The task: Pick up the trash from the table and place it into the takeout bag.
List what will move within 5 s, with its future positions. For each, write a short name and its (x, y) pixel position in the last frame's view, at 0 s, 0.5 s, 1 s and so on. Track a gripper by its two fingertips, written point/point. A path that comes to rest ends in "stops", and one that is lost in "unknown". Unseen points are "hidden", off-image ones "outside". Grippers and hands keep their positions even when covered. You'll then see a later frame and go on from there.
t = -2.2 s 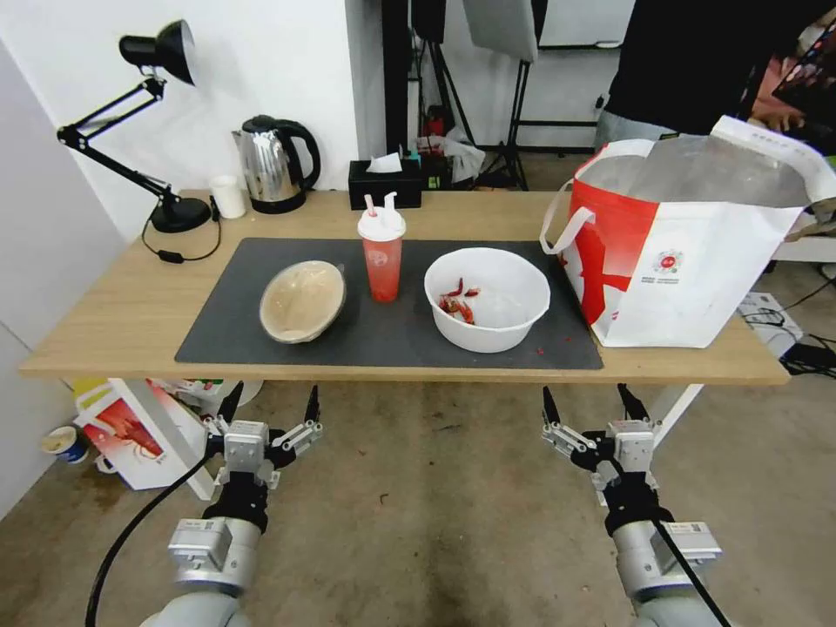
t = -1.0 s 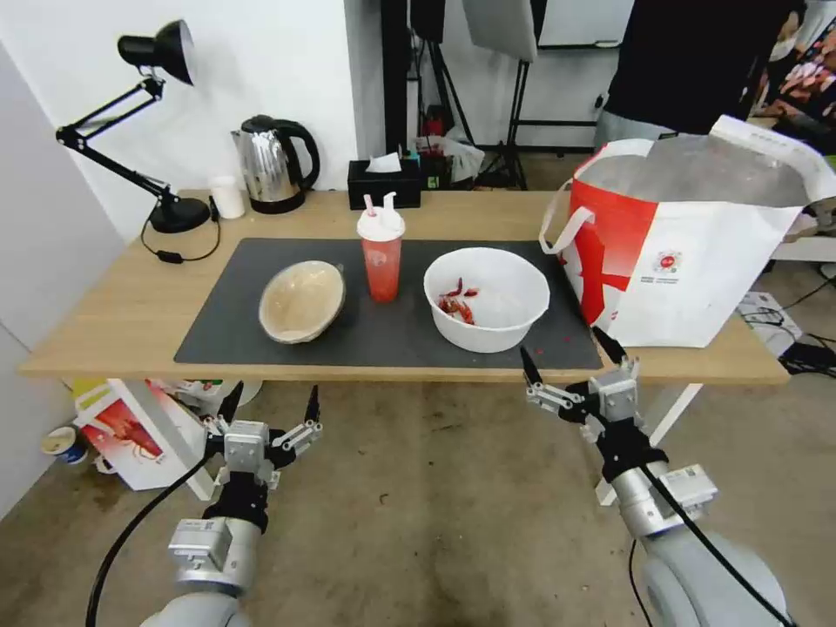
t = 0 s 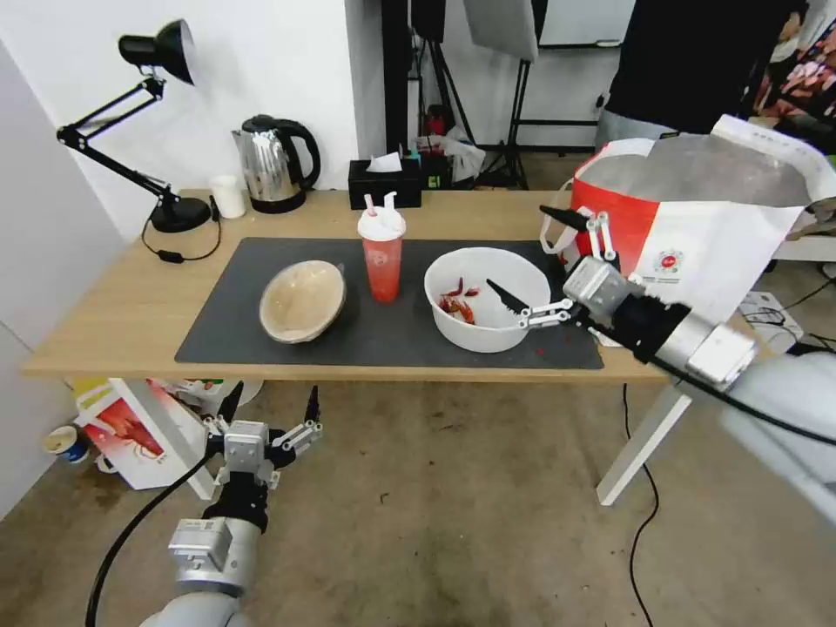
robot's right gripper: (540, 207)/(489, 279) (531, 213)/(494, 288) (507, 254)/(489, 328) (494, 254)/(475, 327) (494, 272)/(475, 338) (498, 276)/(485, 341) (489, 271)/(469, 327) (493, 273)/(470, 320) (495, 283)/(473, 331) (489, 283)/(468, 331) (484, 289)/(464, 337)

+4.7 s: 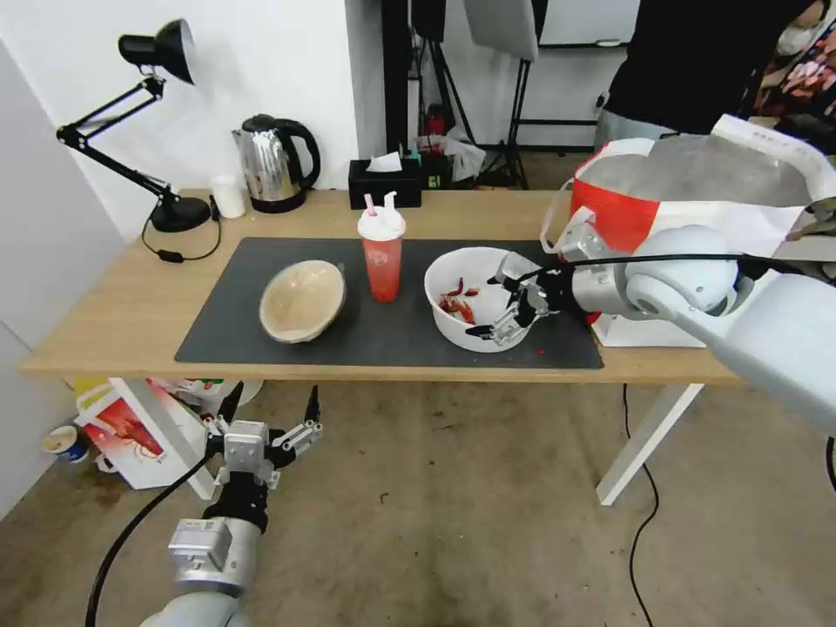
robot's right gripper: (486, 284)/(466, 332) (480, 295)/(461, 342) (476, 302)/(456, 348) (475, 298)/(454, 341) (480, 292)/(457, 333) (480, 291)/(456, 331) (481, 293)/(458, 333) (478, 294)/(455, 335) (473, 300)/(451, 341) (472, 306)/(451, 346) (468, 315)/(456, 335)

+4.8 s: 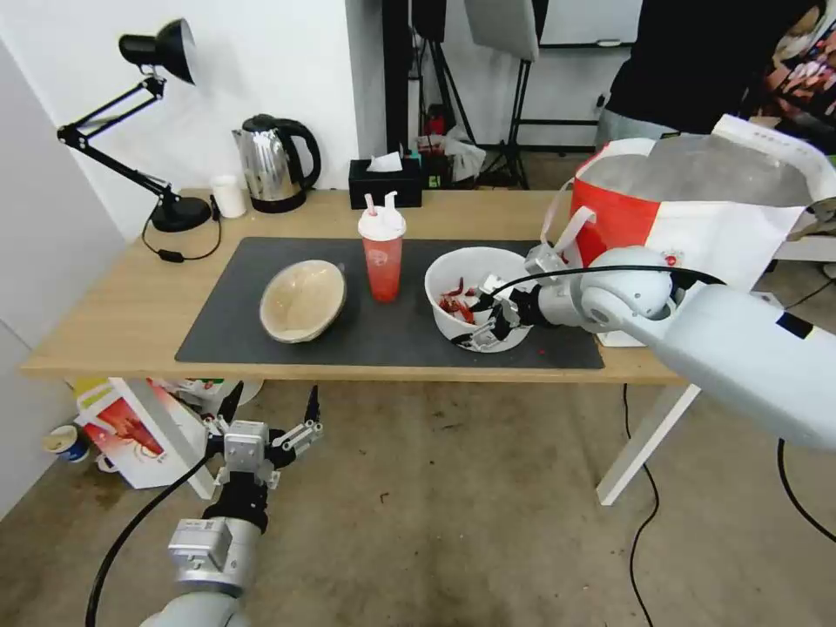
white plastic bowl with crayfish shells: (487, 299) (488, 297) (489, 294) (495, 282) (505, 252) (505, 212) (490, 161) (476, 139) (462, 116) (460, 105) (476, 109)
robot's right gripper: (470, 311)/(454, 340) (463, 322)/(460, 328) (461, 326)/(461, 327) (459, 313)/(459, 313) (467, 267)/(467, 267) (465, 223)/(465, 223) (450, 182)/(450, 182) (441, 155)/(440, 155) (418, 138)/(418, 138) (413, 122)/(412, 122) (432, 130)/(432, 130)

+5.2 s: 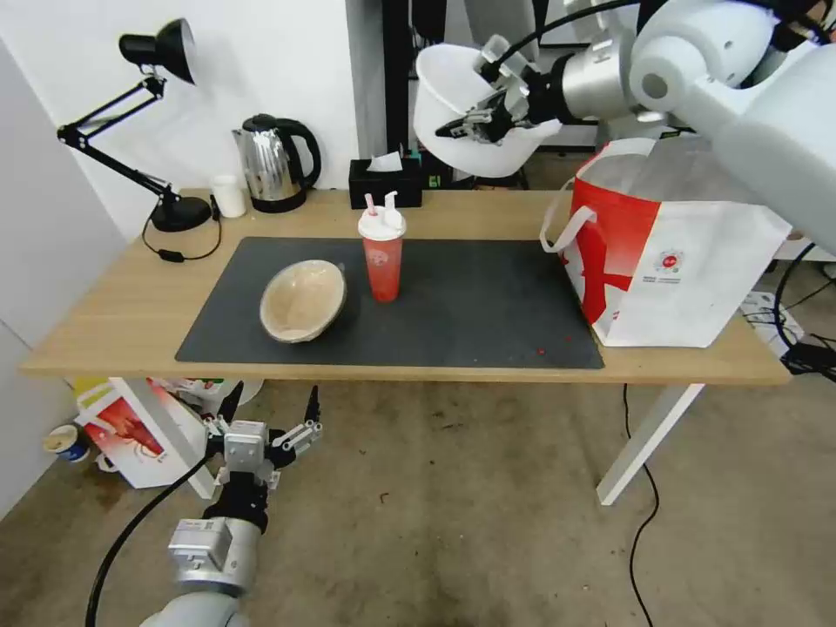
white plastic bowl with crayfish shells: (483, 111) (530, 116) (585, 129) (631, 137) (660, 135) (671, 143) hidden hidden hidden hidden hidden
robot's right gripper: (445, 132)/(445, 132) (495, 144)/(495, 144) (552, 153)/(552, 153) (592, 154)/(592, 154) (614, 148)/(614, 148) (623, 154)/(623, 154) (625, 170)/(619, 175) (639, 162)/(610, 185) (647, 142)/(604, 174) (640, 76)/(580, 96) (651, 96)/(571, 103)

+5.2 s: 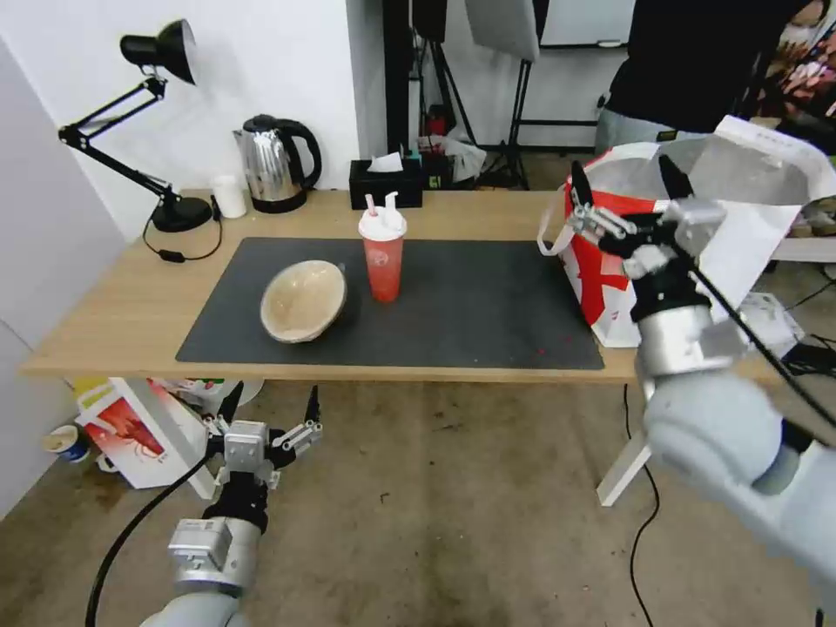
robot's right gripper: (654, 131)/(571, 142) (655, 254)/(571, 254) (658, 327)/(575, 321) (643, 368)/(563, 364) (635, 383)/(557, 379) (631, 384)/(555, 381) (631, 379)/(556, 377) (630, 378)/(555, 376) (616, 351)/(541, 353) (524, 267)/(460, 293) (464, 271)/(409, 303)

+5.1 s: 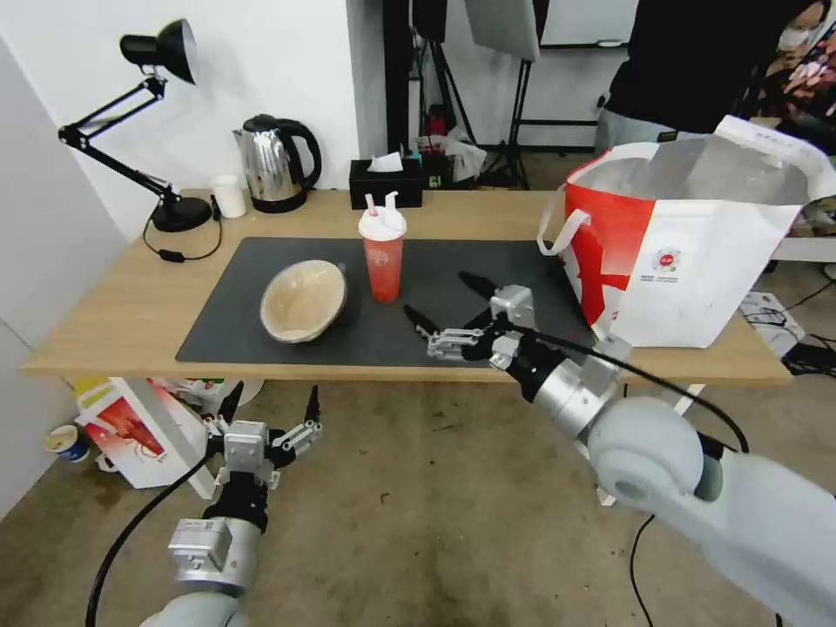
robot's right gripper: (454, 279)/(402, 311) (447, 267)/(397, 293) (443, 262)/(394, 283) (440, 262)/(391, 282) (441, 253)/(394, 269) (433, 242)/(388, 254) (427, 239)/(383, 249) (420, 239)/(378, 250) (405, 243)/(362, 255) (409, 237)/(366, 250) (402, 237)/(360, 248)

